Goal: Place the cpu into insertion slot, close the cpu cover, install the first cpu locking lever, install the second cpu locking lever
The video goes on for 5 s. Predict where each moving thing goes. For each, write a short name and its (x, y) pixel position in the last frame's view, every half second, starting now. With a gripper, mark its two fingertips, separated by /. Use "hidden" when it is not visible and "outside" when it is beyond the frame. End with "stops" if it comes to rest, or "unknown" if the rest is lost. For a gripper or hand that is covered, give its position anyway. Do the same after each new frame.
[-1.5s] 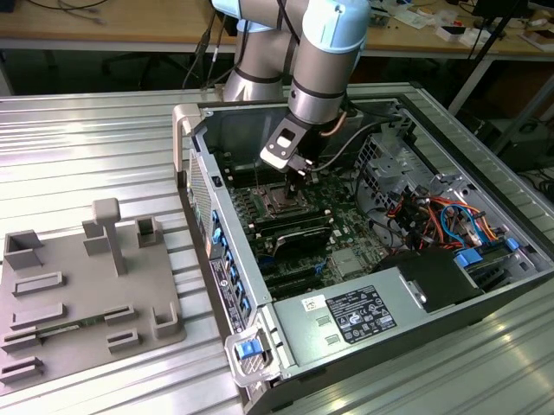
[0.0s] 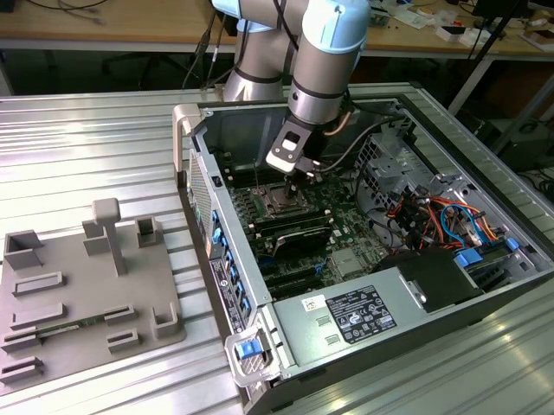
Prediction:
gripper: (293, 189)/(293, 189) (294, 188)/(293, 188) (294, 186)/(294, 186) (295, 184)/(295, 184) (296, 182)/(295, 182) (296, 182)/(295, 182) (296, 182)/(295, 182) (296, 182)/(295, 181) (296, 180)/(296, 179) (298, 173)/(298, 173) (299, 172)/(298, 172)

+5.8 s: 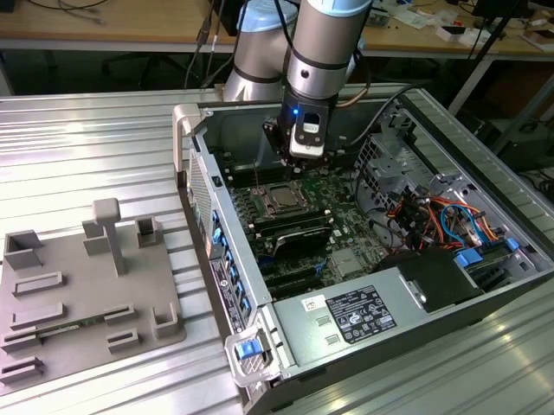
gripper: (292, 173)/(292, 173) (287, 174)/(287, 174) (284, 175)/(283, 175) (282, 177)/(282, 176) (280, 179)/(280, 178) (280, 179)/(280, 178) (280, 179)/(279, 179) (279, 179)/(278, 179) stops

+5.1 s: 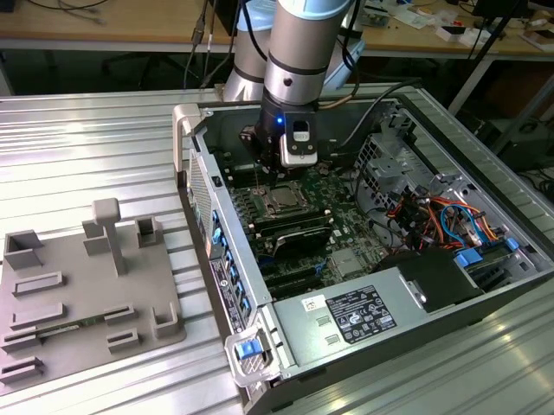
gripper: (275, 179)/(274, 179) (274, 179)/(273, 179) (274, 178)/(274, 178) (272, 178)/(272, 178) (268, 177)/(268, 177) (267, 177)/(267, 177) (264, 177)/(264, 177) (262, 178)/(262, 178) (261, 177)/(260, 177) (259, 177)/(259, 177) (255, 178)/(255, 178)

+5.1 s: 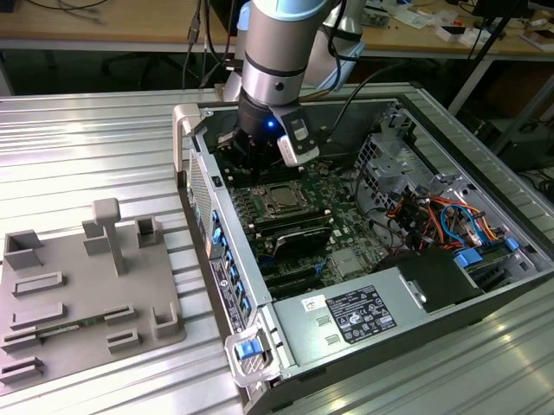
gripper: (255, 178)/(255, 178) (254, 178)/(253, 178) (252, 175)/(252, 175) (255, 172)/(255, 172) (266, 170)/(265, 170) (270, 170)/(270, 170) (268, 171)/(268, 171) (263, 174)/(262, 174) (256, 175)/(256, 175) (250, 176)/(250, 176) (249, 174)/(248, 174)

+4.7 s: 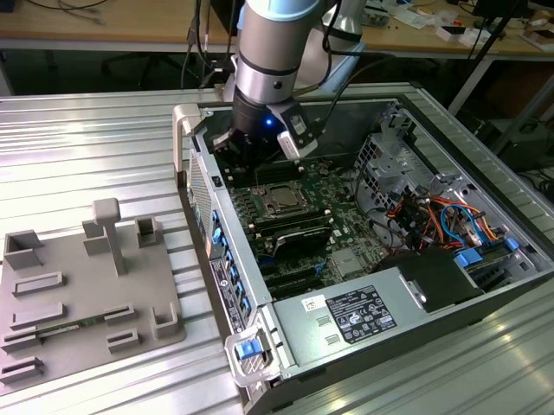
metal cpu locking lever: (256, 175) (257, 174) (259, 174) (263, 173) (267, 173) (271, 174) stops
gripper: (249, 175)/(249, 175) (248, 172)/(248, 172) (252, 170)/(251, 170) (260, 168)/(260, 169) (267, 167)/(266, 167) (267, 167)/(266, 167) (267, 167)/(266, 167) (267, 167)/(266, 167) (269, 167)/(268, 167) (272, 167)/(272, 167) (277, 166)/(277, 166)

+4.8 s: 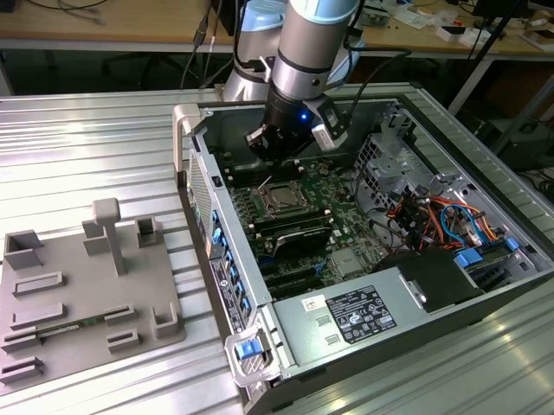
gripper: (275, 166)/(275, 166) (281, 166)/(280, 166) (283, 168)/(283, 168) (284, 170)/(284, 170) (284, 170)/(283, 170) (282, 168)/(281, 168) (285, 168)/(284, 168) (286, 169)/(285, 169) stops

